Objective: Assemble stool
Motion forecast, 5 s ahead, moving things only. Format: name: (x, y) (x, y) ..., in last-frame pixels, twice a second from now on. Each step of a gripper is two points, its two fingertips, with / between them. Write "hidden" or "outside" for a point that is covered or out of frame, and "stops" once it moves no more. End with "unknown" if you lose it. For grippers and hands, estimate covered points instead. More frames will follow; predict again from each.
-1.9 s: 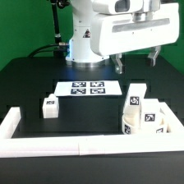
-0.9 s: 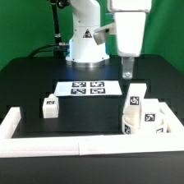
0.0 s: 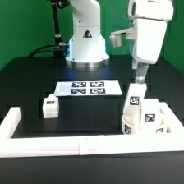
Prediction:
white stool leg: (150, 116) (150, 116) (150, 116) (150, 116) (150, 116) (150, 116) (150, 116) (150, 115) (150, 115) (149, 115) (144, 115)
gripper: (139, 83)/(136, 78) (143, 87)/(141, 81) (144, 86)/(144, 82) (149, 87)/(148, 83) (146, 85)/(147, 79) (144, 86)/(146, 78) (136, 90)/(139, 82) (134, 96)/(139, 88) (135, 94)/(137, 90) (135, 94)/(137, 90) (130, 94)/(135, 91)

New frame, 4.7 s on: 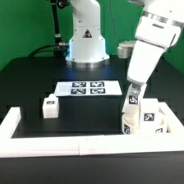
white round stool seat: (144, 125) (141, 126) (137, 126) (133, 126) (127, 126) (126, 126) (127, 126) (129, 126) (133, 126) (138, 126) (140, 126)
white stool leg: (134, 101) (133, 101) (132, 101) (130, 101) (123, 104) (121, 104) (121, 104) (124, 104) (132, 103) (140, 103) (145, 102)
white stool leg: (149, 115) (140, 116) (132, 116) (126, 115) (116, 117) (113, 117) (113, 117) (114, 116) (117, 114) (120, 112) (122, 111)
gripper: (135, 94)/(137, 90) (128, 93)/(136, 91) (126, 93)/(138, 92) (126, 92)/(140, 94) (115, 95)/(131, 97) (114, 95)/(129, 99) (113, 95)/(125, 101) (116, 94)/(123, 101) (122, 93)/(122, 100) (138, 92)/(133, 98) (143, 91)/(135, 100)

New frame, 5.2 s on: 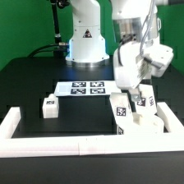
white round stool seat: (140, 126) (140, 126) (140, 126) (140, 126) (140, 126) (140, 126) (140, 126) (140, 126) (140, 126) (138, 126) (133, 126)
white stool leg: (145, 102) (145, 102) (145, 102) (145, 102) (145, 102) (145, 102) (145, 102) (145, 102) (145, 102) (145, 103) (147, 106)
white stool leg: (122, 111) (122, 111) (122, 111) (122, 111) (122, 111) (122, 111) (122, 111) (122, 111) (122, 111) (120, 110) (117, 106)
gripper: (148, 87)/(140, 98) (152, 76)/(161, 84) (145, 76)/(169, 81) (138, 75)/(167, 76) (141, 79)/(171, 76) (138, 81)/(164, 76) (141, 89)/(156, 81) (144, 99)/(159, 91) (144, 101)/(154, 96) (143, 100)/(153, 97) (141, 102)/(156, 102)

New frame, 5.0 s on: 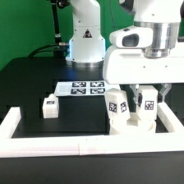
white round stool seat: (133, 126) (141, 126) (147, 126) stops
white stool leg: (147, 106) (156, 106) (164, 106) (167, 108) (168, 111) (168, 113) stops
white stool leg: (117, 106) (130, 105) (141, 104) (144, 104) (146, 104) stops
gripper: (141, 102)/(156, 102) (147, 103)/(163, 105) (156, 101)/(169, 104) (158, 101)/(167, 105) (165, 105)/(166, 110) (166, 104)/(166, 110) (161, 90)/(181, 94) (159, 91)/outside (163, 94)/outside (157, 92)/(179, 85) (154, 94)/(169, 85)

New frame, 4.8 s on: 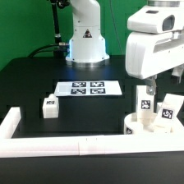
white stool leg: (168, 113) (167, 112) (166, 112) (165, 111) (164, 112) (162, 114) (159, 113) (159, 113) (159, 113) (159, 112) (159, 111)
white stool leg: (145, 104) (147, 104) (149, 103) (152, 103) (149, 103) (147, 103) stops
gripper: (154, 93)/(172, 84) (162, 105)/(170, 95) (163, 112)/(172, 103) (162, 109)/(171, 106) (156, 110)/(171, 109) (154, 109)/(171, 111) (152, 108)/(167, 112) (160, 105)/(163, 111) (162, 104)/(161, 110) (168, 106)/(161, 109) (171, 105)/(158, 110)

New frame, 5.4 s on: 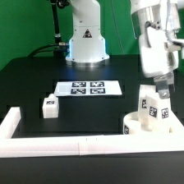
white stool leg: (147, 103) (147, 103) (147, 103) (147, 103) (147, 103) (147, 103) (147, 103) (147, 103) (145, 104) (139, 104) (139, 104)
gripper: (171, 95)/(164, 100) (166, 88)/(177, 91) (163, 90)/outside (158, 91)/outside (151, 100)/(182, 96) (148, 102)/(175, 97) (150, 103)/(177, 99) (151, 110)/(178, 106) (154, 108)/(174, 107) (163, 108)/(164, 108) (164, 107)/(170, 108)

